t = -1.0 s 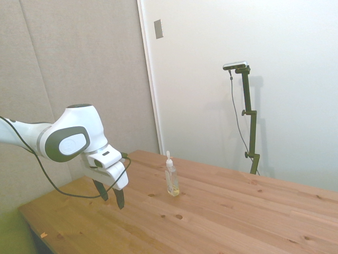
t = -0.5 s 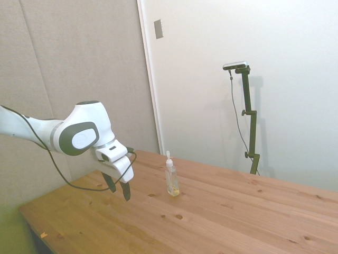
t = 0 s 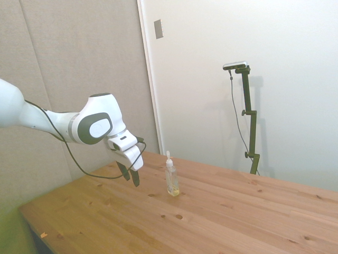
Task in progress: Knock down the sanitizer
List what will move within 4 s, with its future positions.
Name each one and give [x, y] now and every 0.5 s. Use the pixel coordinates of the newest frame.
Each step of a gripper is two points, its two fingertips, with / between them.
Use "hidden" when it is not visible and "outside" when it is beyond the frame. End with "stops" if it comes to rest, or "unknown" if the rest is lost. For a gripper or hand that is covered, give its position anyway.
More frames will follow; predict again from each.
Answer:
clear sanitizer pump bottle: [172, 178] [172, 178] [172, 178] [174, 177] [196, 183] stops
gripper: [137, 184]/[128, 178] [149, 172]/[145, 169] [158, 169]/[157, 168] [167, 167]/[167, 167] [181, 166]/[181, 166] [192, 164]/[192, 164] [194, 163]/[194, 163] [191, 164]/[188, 162] [180, 170]/[173, 164]

